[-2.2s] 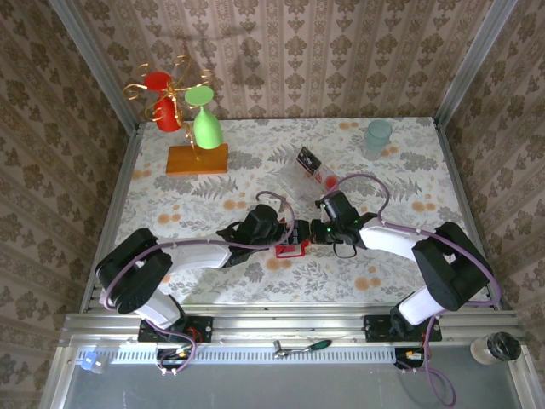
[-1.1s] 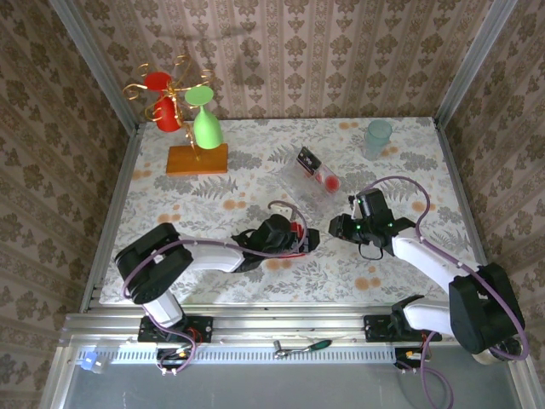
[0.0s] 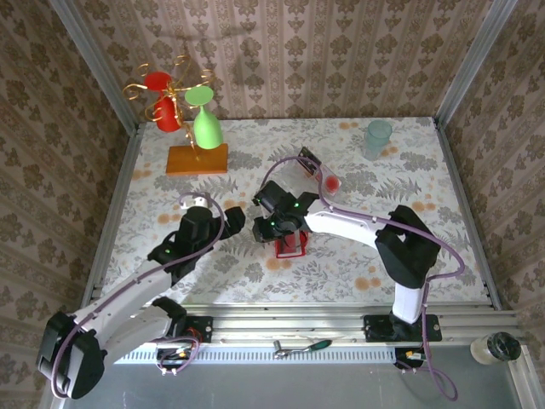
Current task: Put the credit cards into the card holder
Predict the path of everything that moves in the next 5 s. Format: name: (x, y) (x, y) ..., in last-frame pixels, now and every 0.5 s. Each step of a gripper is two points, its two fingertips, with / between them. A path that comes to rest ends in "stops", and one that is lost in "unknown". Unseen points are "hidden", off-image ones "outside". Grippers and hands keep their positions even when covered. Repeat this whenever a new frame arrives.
robot's left gripper: (212, 220)/(238, 211) (219, 227)/(245, 220) (240, 226)/(268, 225) (249, 232)/(277, 235) (251, 233)/(279, 237) stops
robot's right gripper: (258, 235)/(262, 234) (287, 243)/(291, 242) (293, 246)/(298, 246) (293, 245)/(297, 245) (293, 245)/(297, 245) (293, 245)/(297, 245) (308, 224)/(314, 225) (307, 232)/(314, 232) (305, 229)/(313, 229) (305, 231)/(312, 231) (307, 231)/(307, 231)

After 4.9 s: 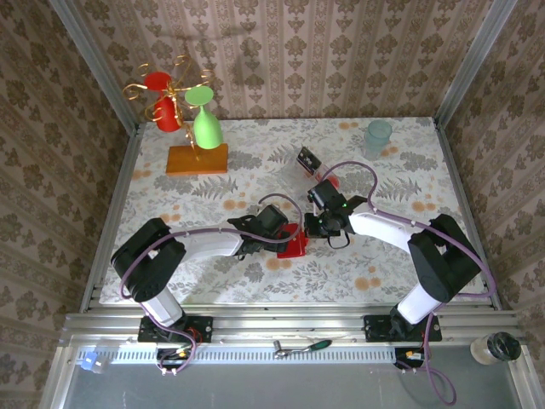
robot's right gripper: (308, 231)/(308, 231) (295, 231)/(296, 231) (292, 233)/(293, 233) (293, 235)/(293, 235) (292, 236)/(293, 236) (292, 237)/(293, 237) (293, 238)/(293, 238) (293, 238)/(293, 238) (293, 240)/(293, 240) (292, 240)/(292, 240) (288, 239)/(295, 238)

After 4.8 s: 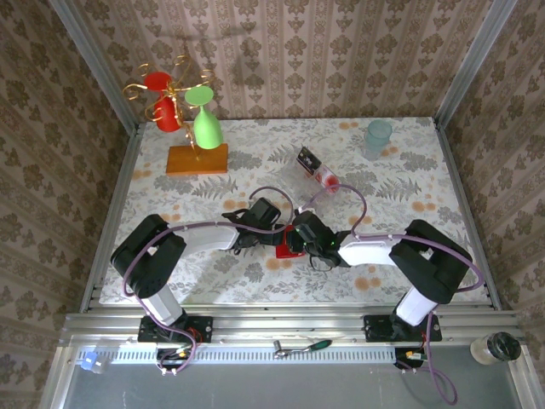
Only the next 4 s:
robot's left gripper: (248, 229)/(276, 233) (250, 228)/(279, 232) (250, 223)/(279, 228) (215, 209)/(246, 210) (173, 207)/(206, 205) (148, 202)/(181, 196) (159, 197)/(189, 195) (159, 194)/(188, 192) (164, 193)/(194, 193)
robot's right gripper: (289, 238)/(293, 238) (295, 245)/(309, 244) (326, 236)/(343, 239) (331, 233)/(356, 240) (362, 206)/(392, 217) (395, 178)/(425, 192) (378, 192)/(407, 198) (370, 188)/(400, 191) (368, 188)/(398, 190)

